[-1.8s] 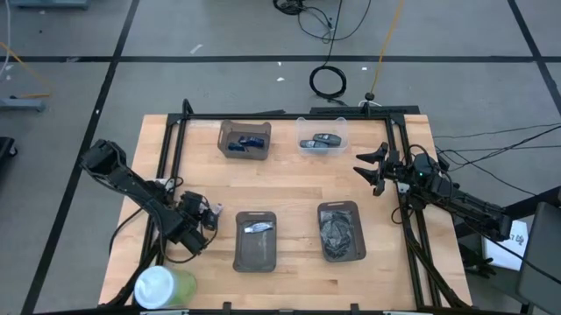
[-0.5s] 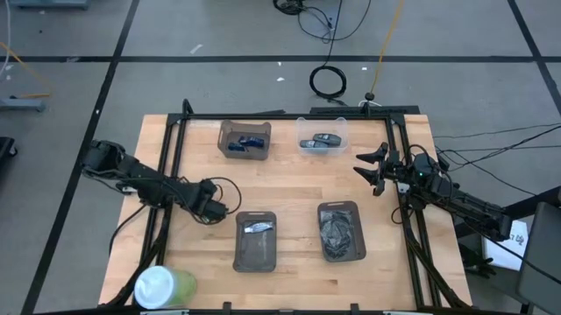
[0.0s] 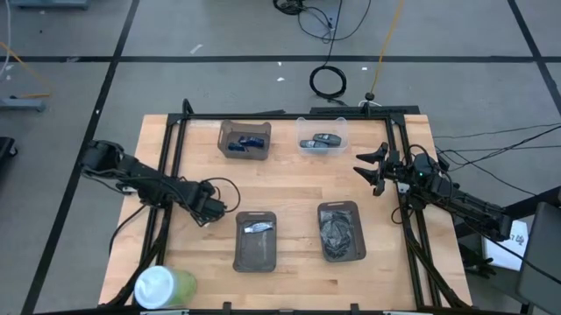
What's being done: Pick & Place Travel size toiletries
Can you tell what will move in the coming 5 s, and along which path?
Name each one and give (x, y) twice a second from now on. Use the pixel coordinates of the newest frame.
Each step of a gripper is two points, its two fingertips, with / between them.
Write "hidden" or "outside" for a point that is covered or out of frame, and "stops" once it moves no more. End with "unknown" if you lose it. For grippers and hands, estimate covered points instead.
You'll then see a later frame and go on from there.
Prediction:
small toothpaste tube with red end: hidden hidden hidden hidden hidden hidden (254, 211) (255, 222) (256, 227) (257, 233) (257, 235)
robot's left gripper: (187, 198)/(195, 209) (190, 201)/(194, 207) (199, 203)/(200, 204) (210, 198)/(211, 199) (219, 196)/(219, 196) (235, 190)/(236, 191) (257, 216)/(258, 217) (258, 227)/(259, 229) (257, 230)/(257, 232) (259, 226)/(261, 231) (249, 235)/(253, 243)

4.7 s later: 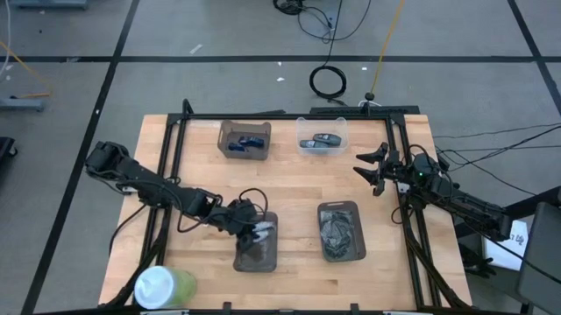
small white-blue toothpaste tube: hidden hidden hidden (213, 215) hidden hidden hidden hidden (226, 169) (219, 166) (207, 160)
robot's left gripper: (257, 229)/(260, 237) (248, 230)/(251, 238) (221, 213)/(226, 219) (210, 216)/(217, 220) (206, 212)/(216, 218) (202, 218)/(211, 223) (208, 217)/(213, 221) (216, 197)/(220, 200) (222, 179)/(227, 182) (218, 166)/(222, 169) (208, 163)/(213, 165)

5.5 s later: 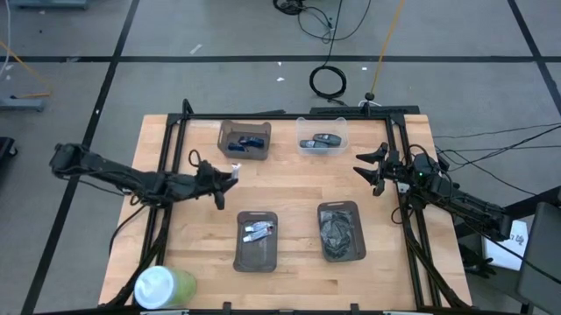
small white-blue toothpaste tube: (235, 174) (242, 197) (256, 229) (258, 241) (257, 248) (256, 254) stops
robot's left gripper: (237, 175)/(239, 179) (243, 195)/(241, 202) (259, 231)/(259, 237) (253, 244)/(255, 249) (253, 240)/(257, 250) (250, 209)/(246, 224) (190, 175)/(177, 193) (178, 177)/(169, 196) (174, 172)/(165, 191) (193, 179)/(185, 198) (217, 185)/(213, 202)

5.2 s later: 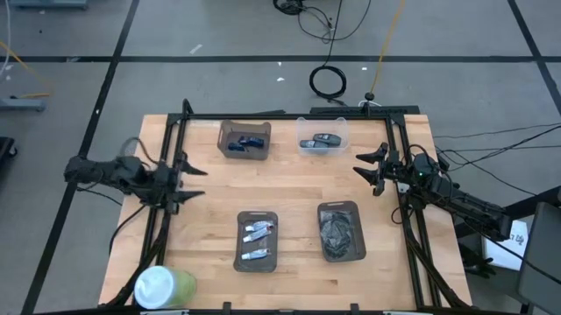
robot's left gripper: (210, 175)/(207, 192) (203, 169)/(201, 187) (211, 174)/(210, 190) (216, 180)/(213, 196) stops

